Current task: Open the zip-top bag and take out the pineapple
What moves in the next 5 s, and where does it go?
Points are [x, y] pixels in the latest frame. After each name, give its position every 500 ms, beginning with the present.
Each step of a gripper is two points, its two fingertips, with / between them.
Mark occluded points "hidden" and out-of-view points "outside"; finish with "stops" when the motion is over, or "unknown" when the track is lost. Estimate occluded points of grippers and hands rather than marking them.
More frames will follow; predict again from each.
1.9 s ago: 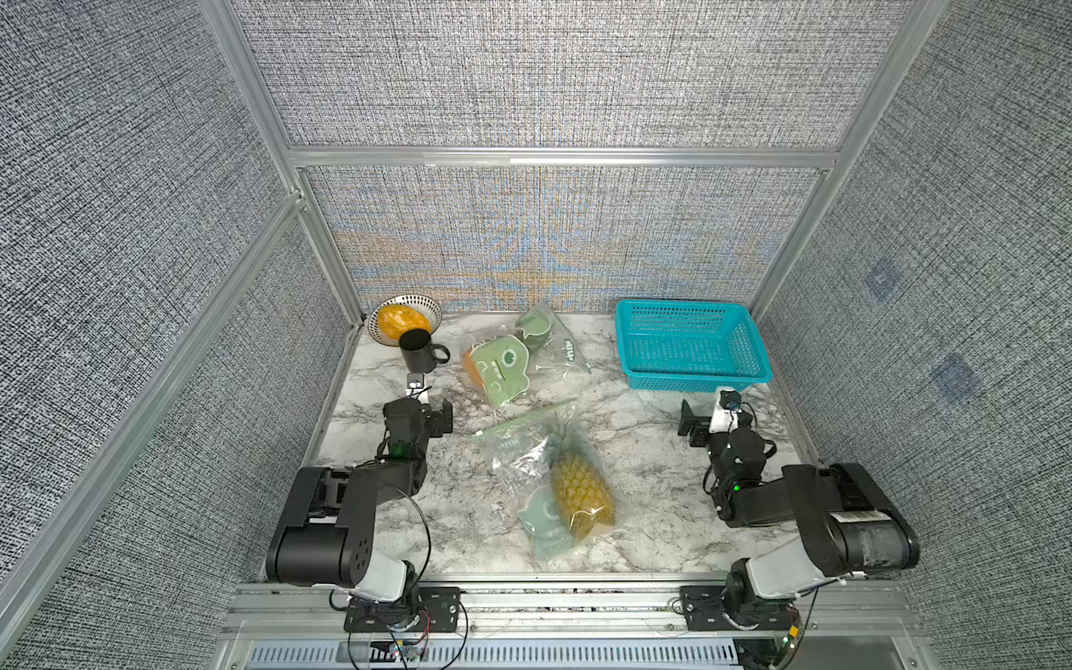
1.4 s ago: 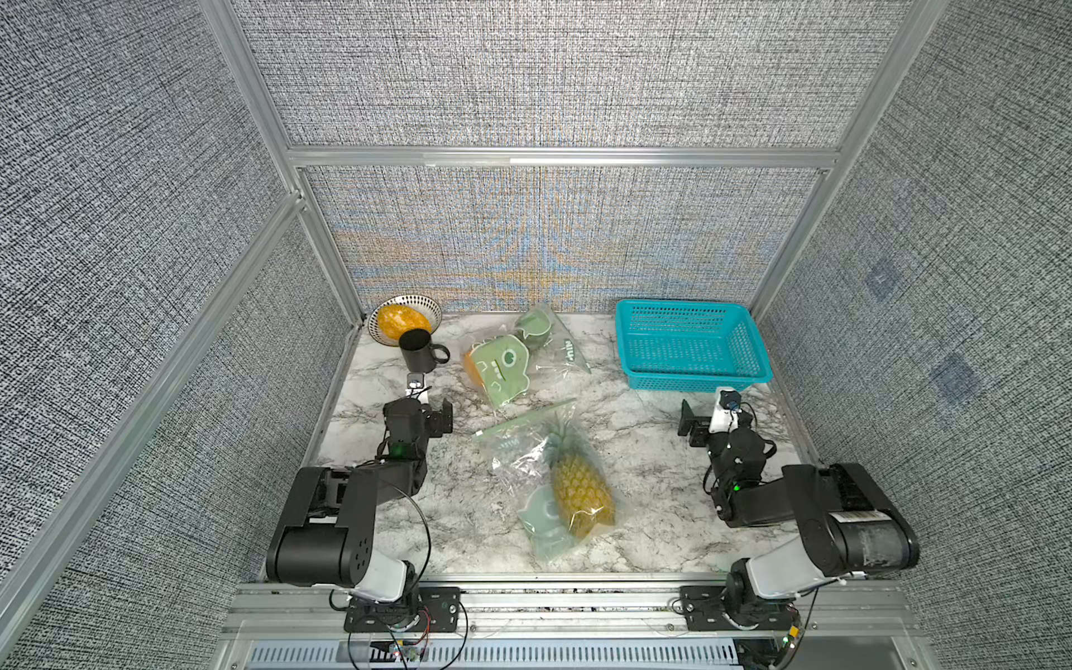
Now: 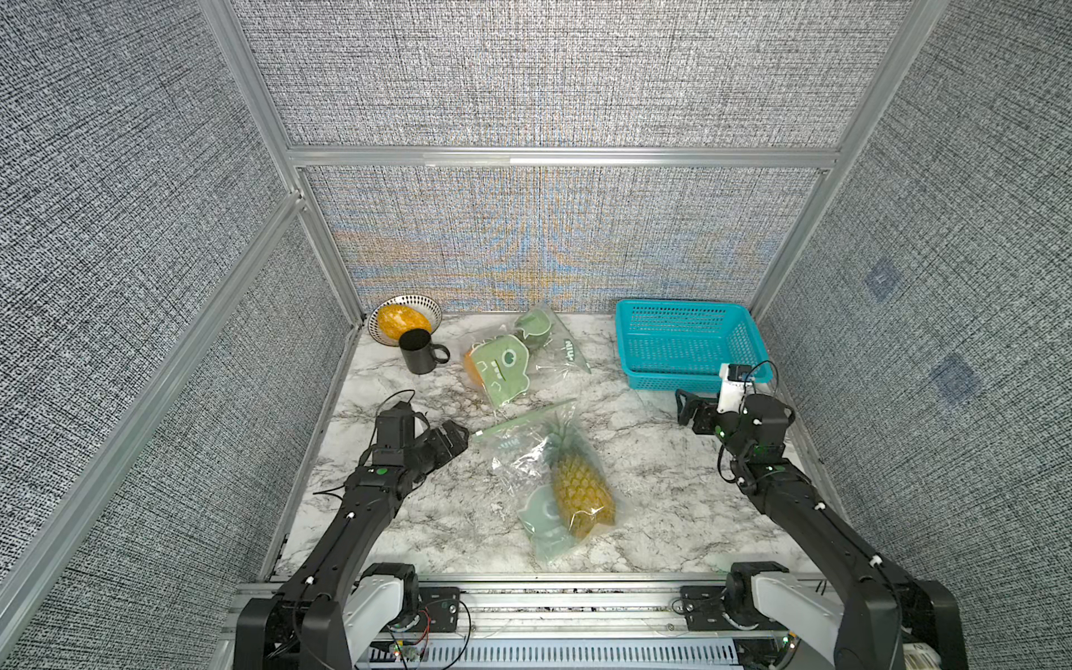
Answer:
pineapple: [578, 482] [578, 482] [578, 482] [577, 467] [582, 448] [581, 413] [578, 423] [549, 436] [547, 447] [556, 444] [571, 442]
clear zip-top bag with green print: [549, 479] [549, 479] [549, 479] [559, 460] [573, 438] [582, 400] [580, 415] [551, 421] [542, 438] [552, 430] [568, 425]
robot's left gripper: [436, 454]/[467, 432] [471, 448]/[484, 436] [482, 445]/[488, 439] [498, 397]/[499, 396] [539, 360]/[539, 360] [591, 329]/[592, 329] [571, 370]/[571, 370] [558, 353]/[559, 353] [554, 363]/[555, 363] [561, 370]/[562, 371] [570, 373]/[570, 373]
robot's right gripper: [678, 388]/[715, 389] [672, 395]/[707, 394] [671, 395]/[707, 395] [674, 389]/[710, 388] [659, 377]/[688, 370] [665, 373]/[696, 358] [662, 377]/[691, 356] [647, 379]/[672, 350] [634, 393]/[656, 361] [615, 394]/[632, 363] [610, 397]/[624, 367]

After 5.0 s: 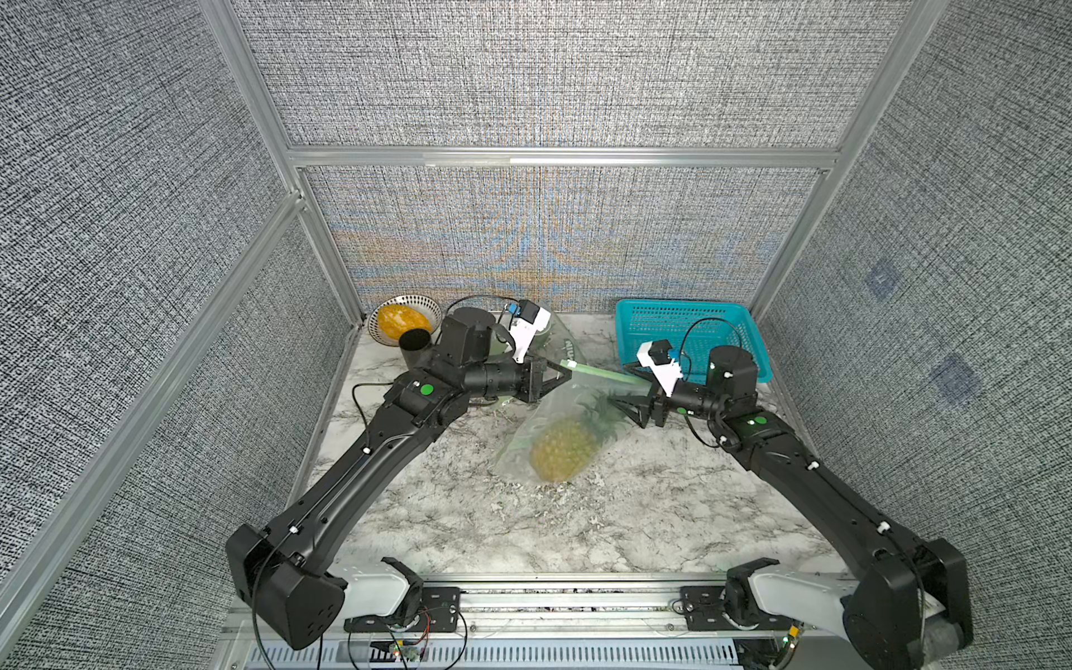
pineapple: [571, 442] [566, 444] [555, 444] [543, 447] stops
clear zip-top bag with green print: [568, 425] [559, 431] [548, 433] [538, 437] stops
robot's left gripper: [570, 373]/[570, 373] [559, 379]/[560, 379] [524, 405]/[524, 406] [497, 404]/[498, 404] [499, 400]/[500, 400] [499, 398]/[500, 399] [498, 400]/[498, 401] [496, 401]/[497, 401] [493, 402]/[493, 402] stops
robot's right gripper: [610, 397]/[624, 367] [612, 385]/[612, 384] [584, 385]/[584, 385] [548, 398]/[550, 370] [515, 397]/[515, 373] [503, 403]/[502, 390] [498, 400]/[498, 389] [496, 397]/[496, 395] [500, 399]/[500, 397] [523, 396]/[523, 394] [562, 394]/[563, 392]

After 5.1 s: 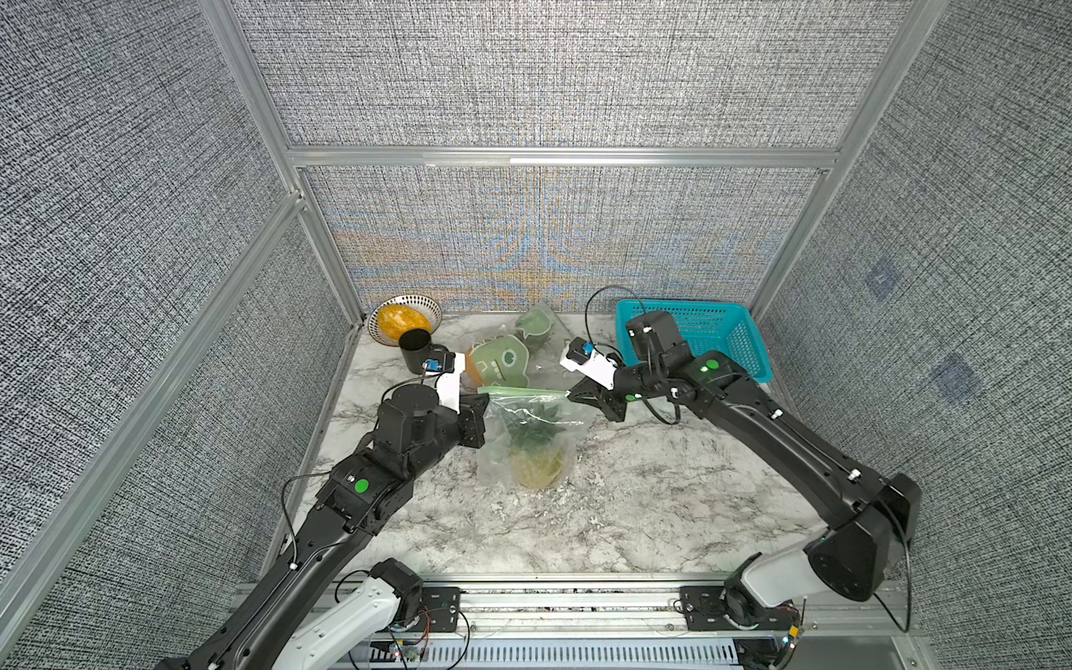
robot's left gripper: [485, 396]/[486, 396] [484, 396]/[485, 396] [494, 402]/[495, 402] [516, 417]/[516, 417] [515, 422]/[516, 422] [513, 421]/[513, 421] [512, 420]/[513, 420] [511, 420]/[512, 420] [512, 421]/[512, 421] [487, 422]/[519, 433] [486, 442]/[520, 453]
robot's right gripper: [570, 395]/[571, 393] [606, 401]/[607, 399] [613, 398]/[613, 396] [583, 407]/[584, 404] [582, 396]/[588, 373] [525, 422]/[529, 400] [530, 426]/[536, 405] [531, 429]/[541, 405] [526, 427]/[532, 410] [539, 417]/[540, 413] [551, 415]/[553, 412]

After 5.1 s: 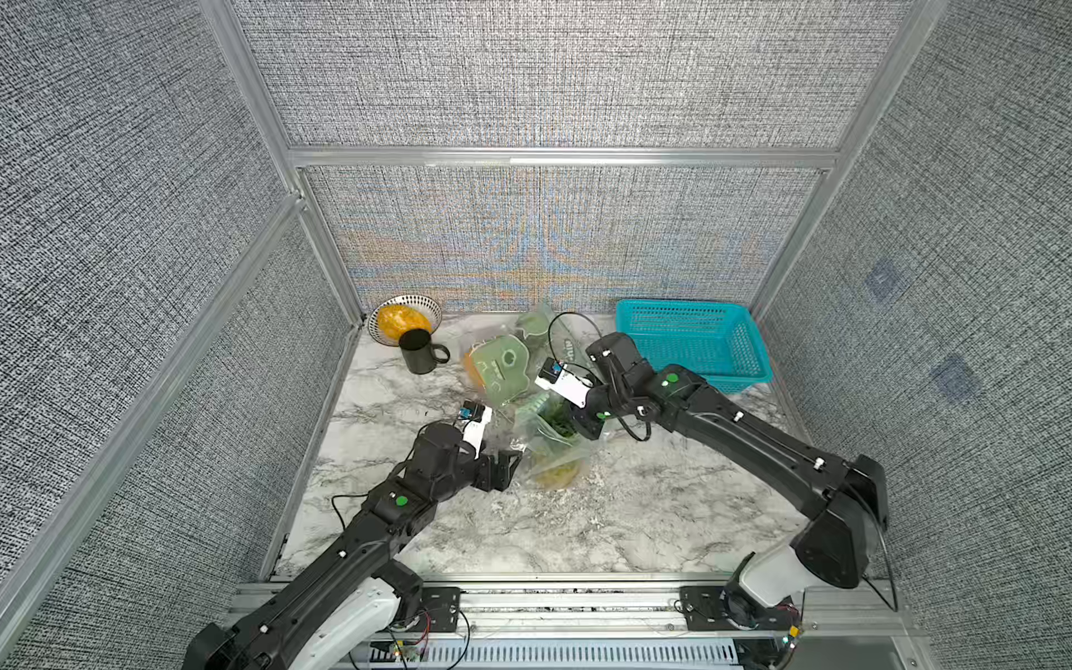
pineapple: [558, 447] [556, 447] [552, 444] [554, 440] [558, 426] [563, 409] [566, 402] [568, 399] [573, 387] [579, 385] [586, 387]
clear zip-top bag with green print: [554, 444] [556, 443] [557, 441] [558, 441] [562, 438] [565, 429] [568, 430] [573, 435] [579, 433] stops
robot's left gripper: [487, 444]/[521, 455] [501, 451]/[524, 460] [519, 448]/[520, 448] [520, 444]/[521, 444] [525, 446]/[526, 447] [530, 454]/[530, 454] [527, 450]/[528, 450] [527, 455]/[528, 456] [526, 452]/[530, 454] [517, 448]/[545, 468] [540, 455]/[549, 461]
robot's right gripper: [552, 415]/[553, 411] [551, 416]/[553, 412] [551, 415]/[552, 412] [560, 410]/[561, 406] [568, 392]/[570, 388] [571, 376]/[573, 372] [577, 376]/[579, 372] [591, 367]/[593, 362] [603, 354]/[605, 350] stops

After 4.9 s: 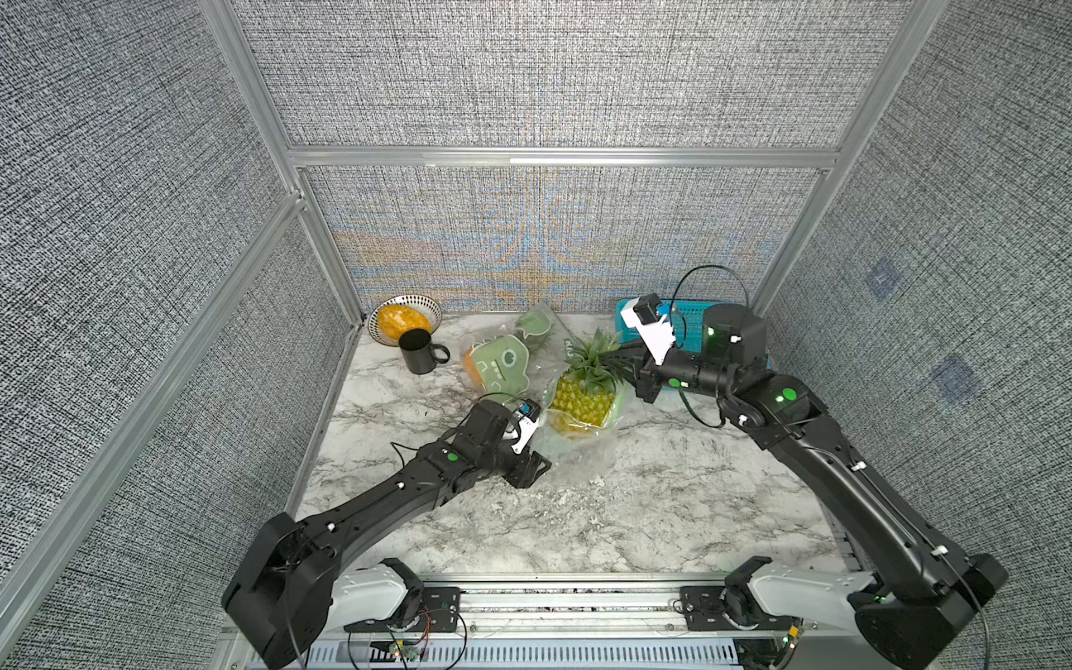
pineapple: [585, 387] [591, 388] [595, 392] [601, 383] [612, 379] [610, 380] [606, 387] [600, 395] [606, 383] [630, 321] [685, 312]
clear zip-top bag with green print: [581, 427] [582, 431] [585, 434] [590, 427] [594, 423] stops
robot's left gripper: [532, 452]/[550, 466] [544, 456]/[545, 457] [543, 455]/[543, 456] [547, 445]/[547, 446] [547, 442]/[548, 443] [545, 441]/[545, 441] [554, 442]/[555, 442] [552, 438]/[552, 438] [547, 448]/[547, 448] [550, 456]/[550, 456] [540, 463]/[541, 463]
robot's right gripper: [602, 357]/[604, 353] [611, 354]/[612, 350] [625, 353]/[626, 349] [636, 343]/[638, 338] [652, 338]/[654, 334] [655, 338]/[656, 334] [646, 351]/[646, 347] [650, 354]/[650, 349] [662, 348]/[662, 343] [682, 289]/[685, 285] [716, 274]/[721, 273]

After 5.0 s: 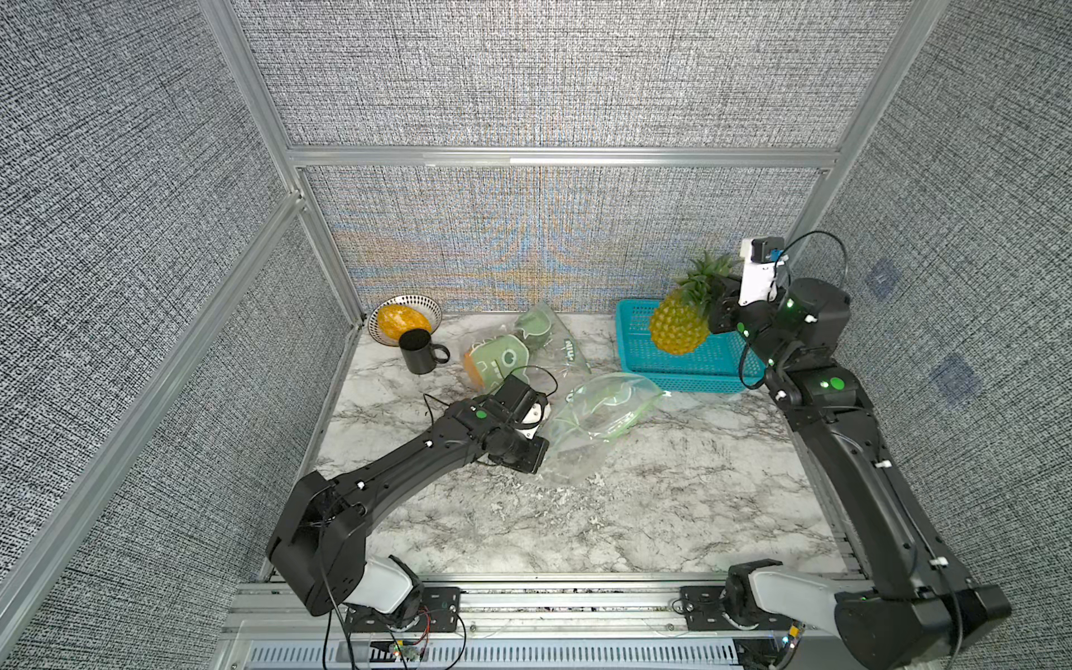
pineapple: [688, 312] [706, 328] [722, 338] [730, 346] stops
clear zip-top bag with green print: [598, 419] [599, 425] [600, 427] [600, 429] [600, 431] [600, 432] [600, 430] [607, 414] [652, 418] [702, 458] [736, 473]
robot's left gripper: [540, 463]/[540, 463] [536, 467]/[537, 467] [536, 468]/[537, 468] [536, 468]/[536, 469] [535, 469]/[536, 469] [535, 470]/[536, 470] [536, 469]/[536, 469] [550, 459]/[551, 459] [578, 451]/[578, 452] [620, 464]/[620, 464] [656, 466]/[657, 467]
robot's right gripper: [718, 275]/[723, 274] [733, 294]/[737, 293] [746, 301]/[750, 301] [750, 311]/[754, 312] [747, 318]/[751, 319] [745, 317]/[758, 318] [754, 297]/[781, 300] [741, 315]/[768, 312] [738, 326]/[762, 318] stops

